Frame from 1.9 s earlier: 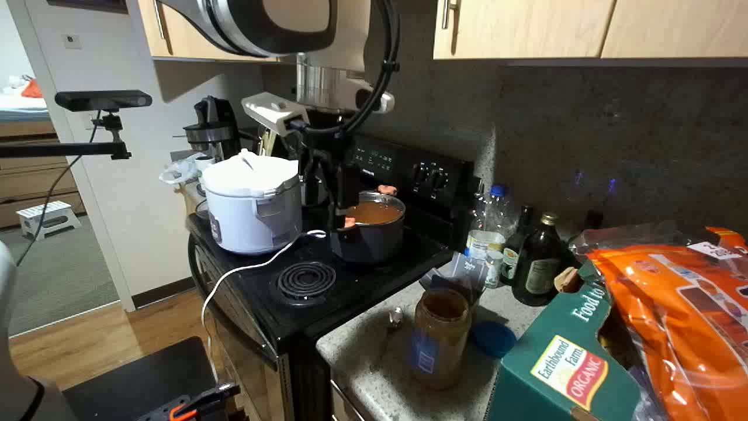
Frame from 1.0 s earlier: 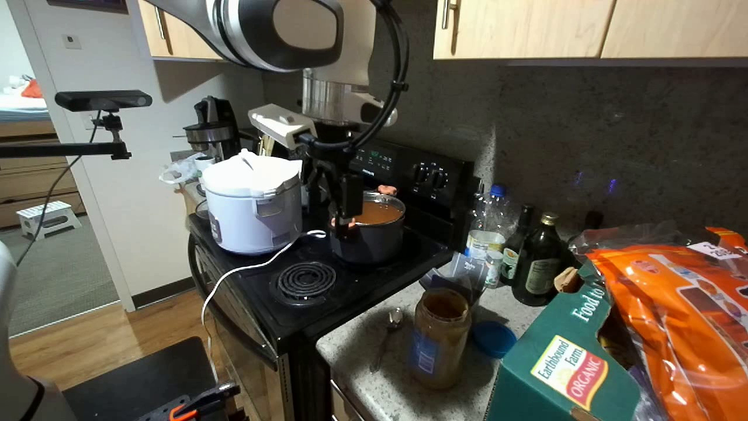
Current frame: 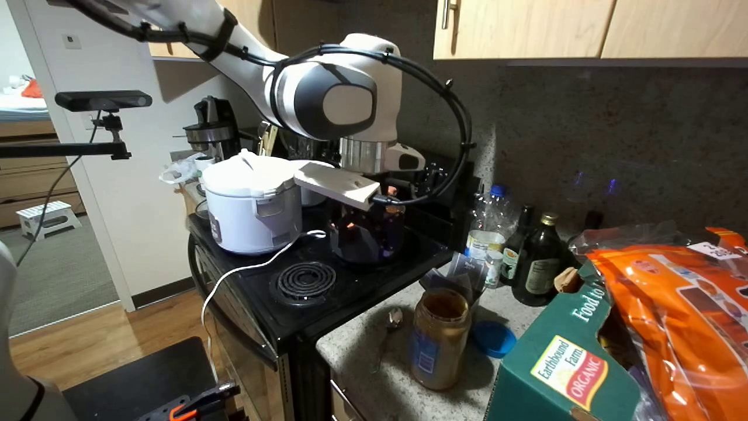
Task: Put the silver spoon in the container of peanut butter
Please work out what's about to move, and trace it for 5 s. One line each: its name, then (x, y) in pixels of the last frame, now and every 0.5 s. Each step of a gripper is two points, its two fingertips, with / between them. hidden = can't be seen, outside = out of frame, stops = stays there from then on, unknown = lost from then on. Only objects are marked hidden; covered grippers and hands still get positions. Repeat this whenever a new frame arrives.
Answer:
peanut butter jar: (439, 339) (439, 339) (439, 339) (439, 339) (439, 339) (439, 339) (439, 339) (440, 339) (442, 340) (448, 341) (456, 341)
gripper: (383, 262)/(346, 246) (385, 270)/(347, 254) (373, 270)/(337, 254) (357, 285)/(324, 268) (373, 306)/(341, 290) (387, 325)/(356, 310) (391, 325)/(360, 311) (392, 329)/(362, 316) (398, 336)/(368, 324) (406, 341)/(375, 330) (418, 335)/(386, 326)

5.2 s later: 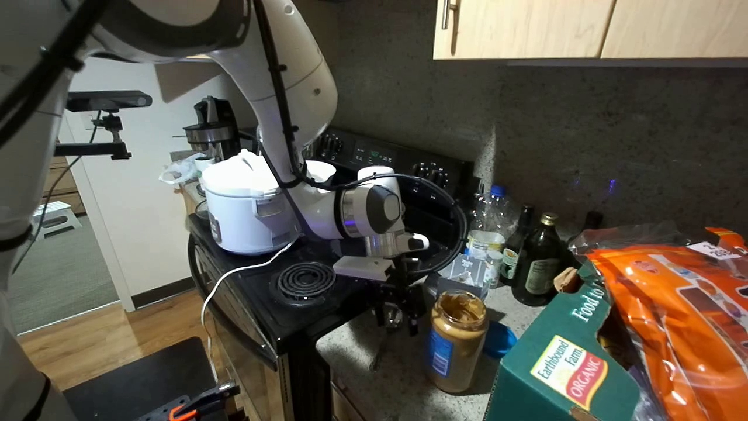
gripper: (414, 332)/(383, 324) (396, 334)/(367, 325) (390, 337)/(368, 329) (377, 331)/(372, 330) (376, 333)/(374, 332) (383, 324)/(380, 323) (391, 319)/(384, 315) (384, 320)/(378, 317) (379, 320)/(366, 313) (384, 326)/(357, 310) (384, 336)/(356, 319)

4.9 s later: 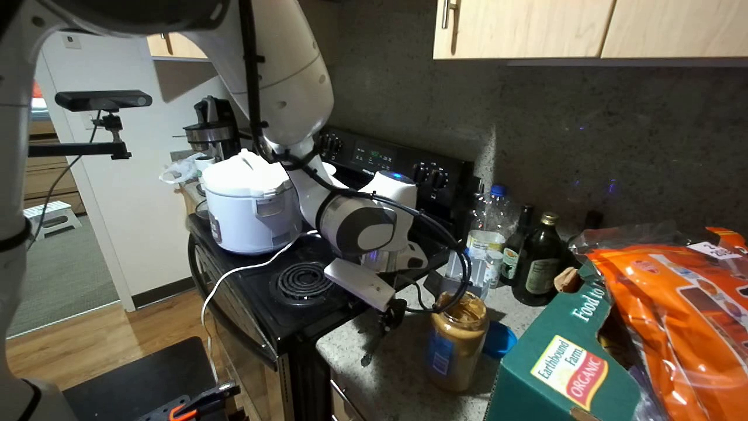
silver spoon: (379, 331) (377, 331) (375, 331) (373, 330) (375, 326) (376, 317) (373, 298) (374, 284) (380, 274) (390, 265) (403, 265)
gripper: (383, 333)/(356, 316) (382, 343)/(356, 326) (378, 346)/(362, 335) (372, 340)/(368, 337) (374, 335)/(369, 332) (377, 323)/(373, 321) (373, 308)/(368, 306) (373, 292)/(369, 290) (377, 281)/(372, 279) (388, 275)/(383, 273) (403, 272)/(397, 270)

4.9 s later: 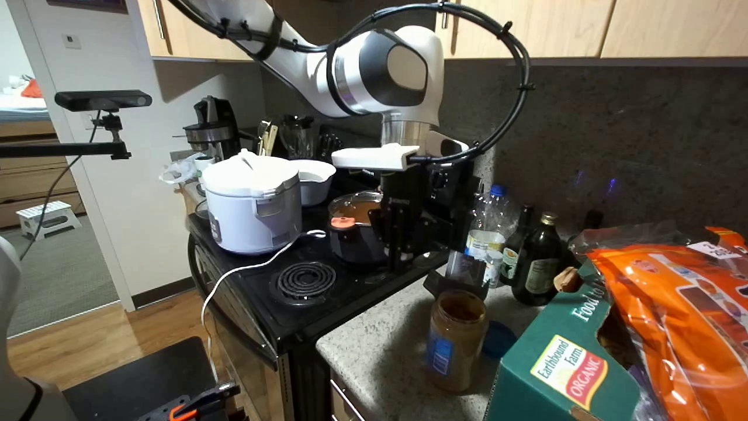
silver spoon: (402, 264) (408, 268) (412, 277) (416, 287) (418, 294) (423, 300) (433, 305) (445, 307) (448, 309) (451, 312) (451, 315)
gripper: (401, 273)/(395, 271) (408, 274)/(402, 272) (413, 285)/(407, 283) (416, 290)/(410, 288) (414, 299)/(409, 297) (421, 304)/(415, 302) (430, 310)/(425, 307) (443, 309)/(437, 307) (446, 311)/(440, 309) (449, 313)/(443, 311) (447, 320)/(440, 318)

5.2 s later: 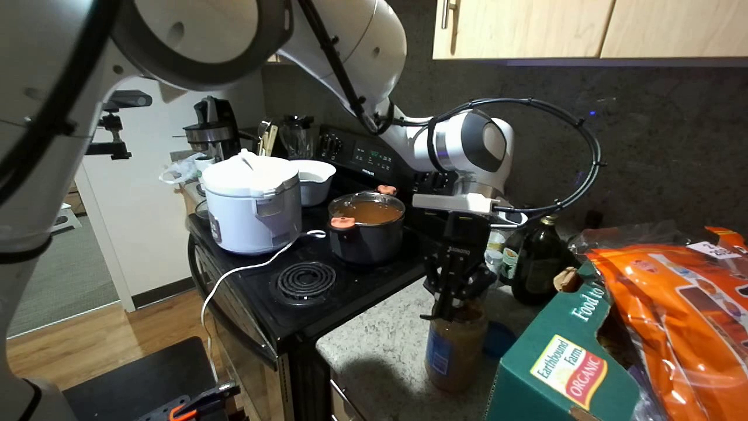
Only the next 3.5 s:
gripper: (447, 320)/(441, 317) (448, 318)/(442, 316) (452, 318)/(439, 313) (464, 298)/(426, 287) (452, 261)/(409, 252) (420, 260)/(379, 249) (383, 266)/(344, 254) (353, 273)/(313, 262)

